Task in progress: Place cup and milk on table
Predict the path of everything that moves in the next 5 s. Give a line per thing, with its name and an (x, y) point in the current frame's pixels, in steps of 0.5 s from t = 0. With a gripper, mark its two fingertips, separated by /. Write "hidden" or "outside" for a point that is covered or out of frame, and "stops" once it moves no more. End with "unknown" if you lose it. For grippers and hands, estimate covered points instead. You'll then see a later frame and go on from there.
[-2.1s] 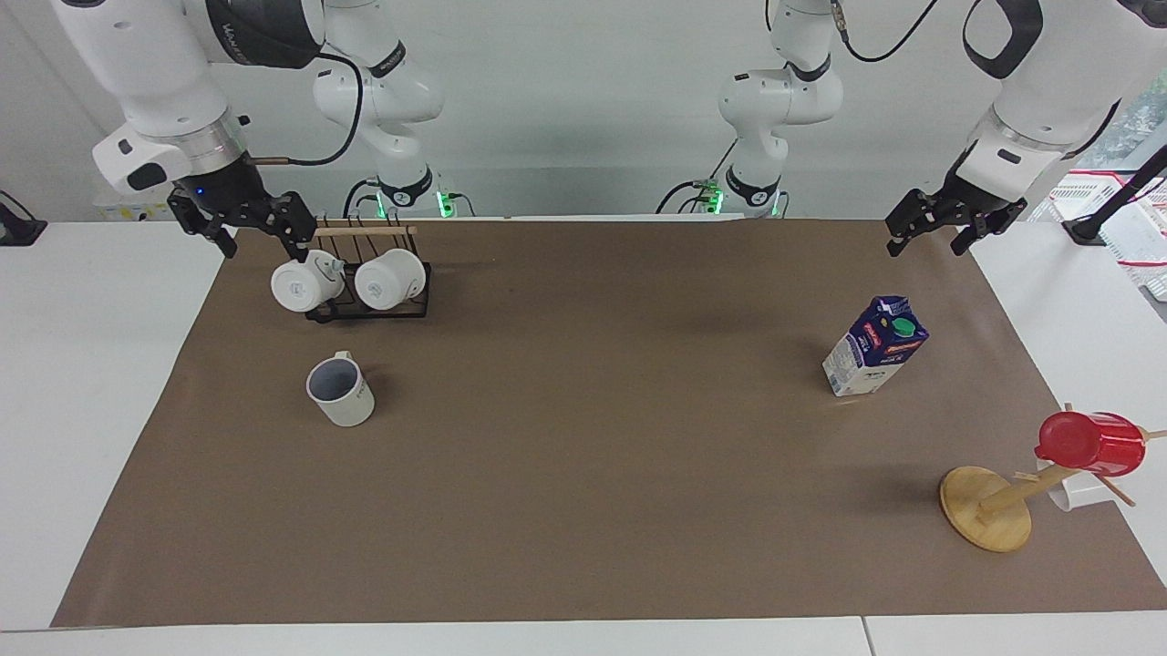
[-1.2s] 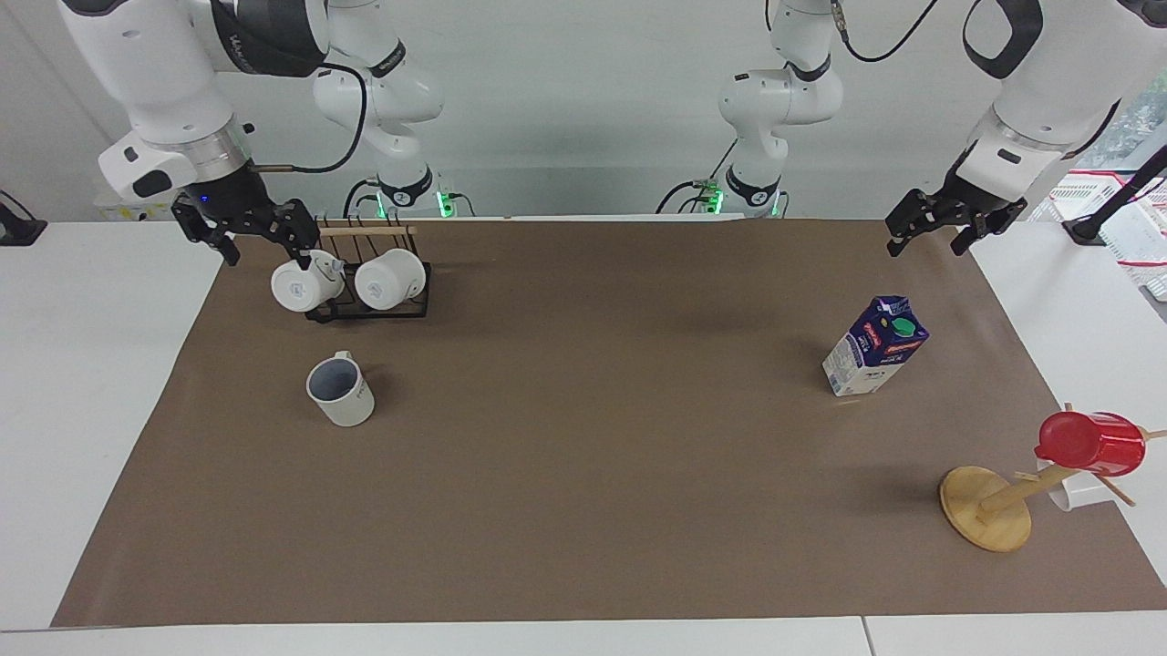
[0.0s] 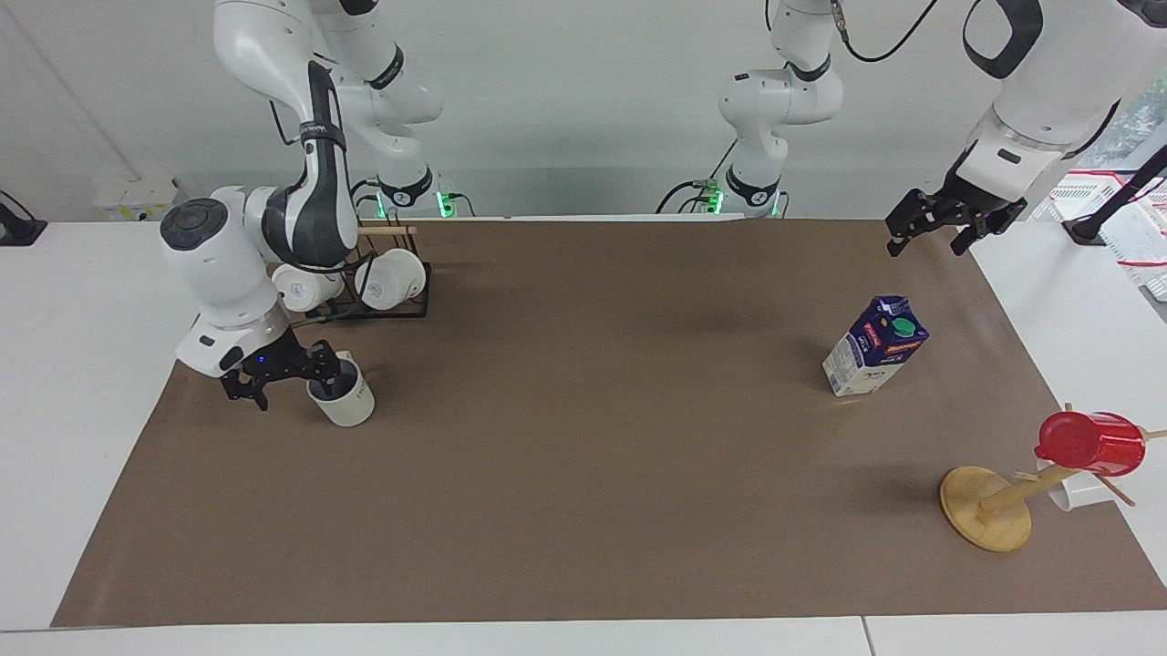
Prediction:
white cup with dark interior: (341, 390) (341, 390) (347, 393) (415, 378) (518, 364) (569, 363) stops
blue and white milk carton: (875, 348) (875, 348) (875, 348) (875, 348) (875, 348) (875, 348) (875, 348) (876, 348) (877, 348) (850, 355) (734, 364)
robot's left gripper: (897, 251)/(956, 249) (897, 251)/(956, 249) (897, 251)/(956, 249) (897, 251)/(956, 249) (898, 249)/(958, 247) (899, 279)/(956, 275) (880, 314)/(933, 309) (878, 333)/(928, 327) (882, 336)/(917, 331) (871, 332)/(896, 330) (730, 341)/(755, 336)
robot's right gripper: (267, 406)/(326, 392) (290, 407)/(338, 396) (319, 405)/(322, 404) (382, 390)/(385, 389) (507, 372)/(510, 371) (549, 375)/(551, 374) (546, 381)/(548, 380) (517, 374)/(551, 364) (372, 329)/(439, 327) (264, 268)/(330, 277) (244, 260)/(310, 268)

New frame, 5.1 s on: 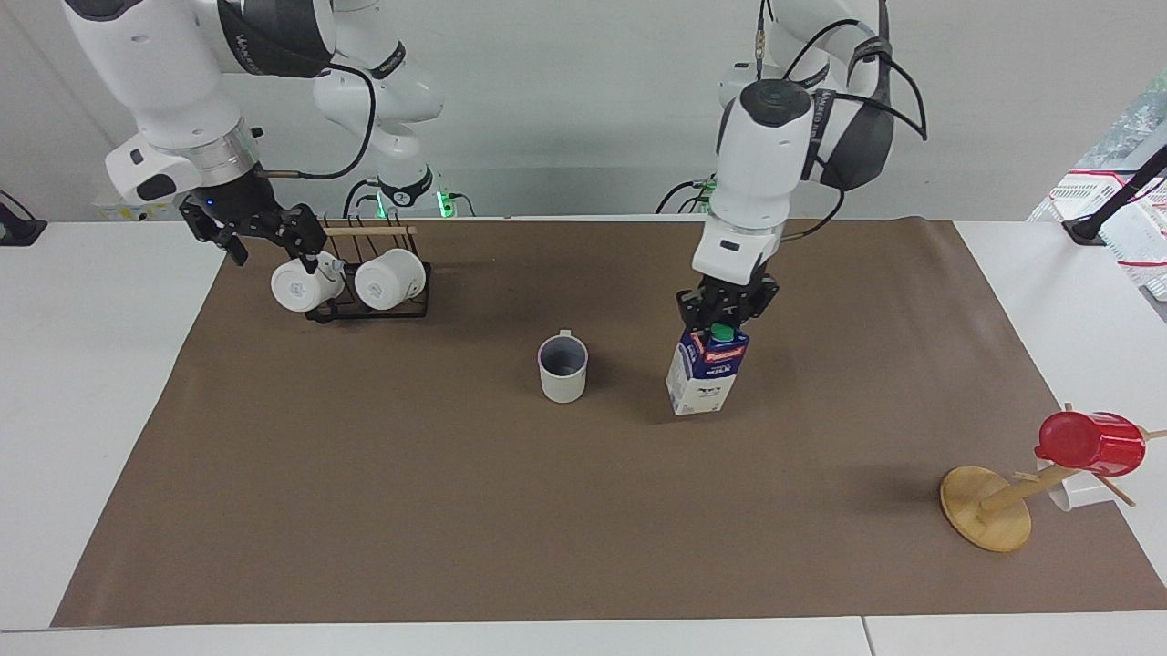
blue and white milk carton: (706, 366) (649, 365) (630, 362) stops
robot's left gripper: (704, 345)/(728, 339) (639, 347)/(662, 341) (618, 346)/(641, 340) (610, 343)/(633, 337) (610, 341)/(633, 336) (611, 341)/(634, 335) (609, 341)/(637, 334) (619, 338)/(672, 323) (725, 319)/(780, 305) (847, 306)/(903, 297) (913, 263)/(973, 258)

